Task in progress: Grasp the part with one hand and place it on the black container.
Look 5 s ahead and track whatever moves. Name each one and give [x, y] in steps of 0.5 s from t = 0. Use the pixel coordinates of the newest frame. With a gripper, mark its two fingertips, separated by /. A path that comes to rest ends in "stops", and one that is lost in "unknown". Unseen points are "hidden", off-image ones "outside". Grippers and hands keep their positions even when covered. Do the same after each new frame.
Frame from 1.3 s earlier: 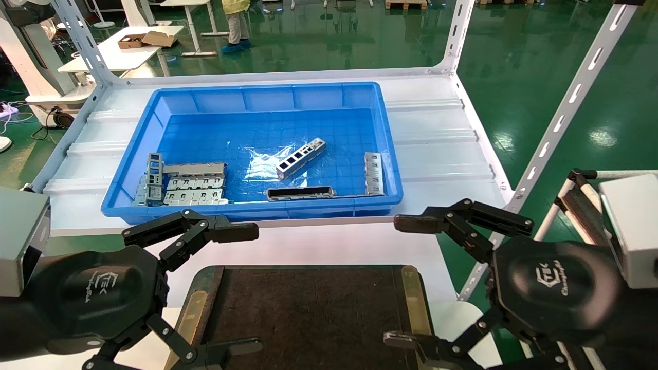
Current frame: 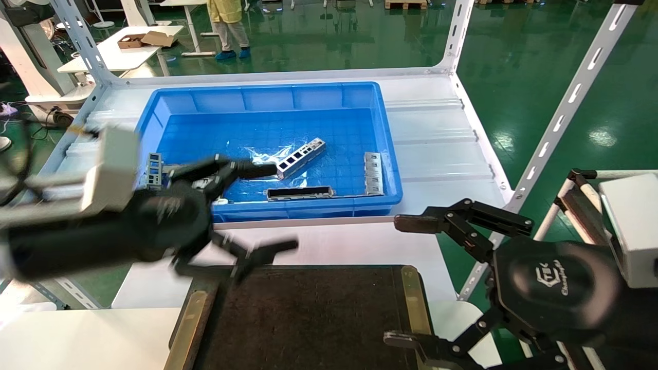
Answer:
perforated silver metal bracket: [301, 157] [301, 157] [301, 157] [301, 157] [301, 157] [304, 150] [313, 130] [322, 119] [329, 160] [332, 245] [325, 315]
robot's left gripper: [285, 233]/[269, 175] [307, 165]/[284, 129] [315, 159]/[290, 131] [305, 163]/[279, 139] [301, 165]/[278, 146] [299, 164]/[286, 154] [304, 148]/[298, 143] [316, 123]/[310, 119] [312, 163]/[308, 156] [314, 253]/[311, 244] [311, 321]/[307, 312]
robot's right gripper: [428, 329]/[429, 238] [428, 329]/[429, 238] [428, 329]/[429, 238] [428, 328]/[428, 239] [422, 320]/[424, 243] [413, 300]/[415, 257] [410, 283]/[410, 271] stops

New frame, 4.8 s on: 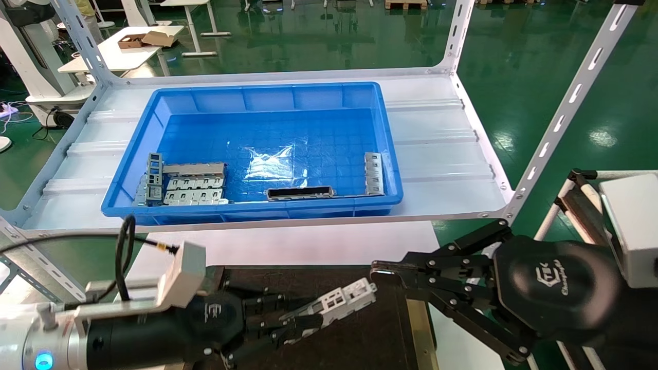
perforated silver metal bracket: [328, 310] [322, 322] [318, 318] [315, 314] [309, 312] [307, 312] stops
robot's left gripper: [311, 305]/[308, 295] [316, 328]/[311, 321] [320, 331]/[314, 328] [312, 322]/[305, 321] [307, 318]/[301, 318] [305, 316]/[299, 316] [305, 317]/[297, 317] [311, 309]/[294, 308] [318, 321]/[291, 311] [321, 334]/[292, 310] [311, 347]/[288, 309]
robot's right gripper: [410, 279]/[410, 275] [410, 279]/[410, 275] [410, 279]/[410, 275] [410, 279]/[410, 275] [410, 279]/[410, 275] [410, 279]/[410, 275] [410, 281]/[410, 273] [412, 295]/[413, 261] [420, 316]/[422, 246] [427, 327]/[428, 239] [428, 329]/[429, 238]

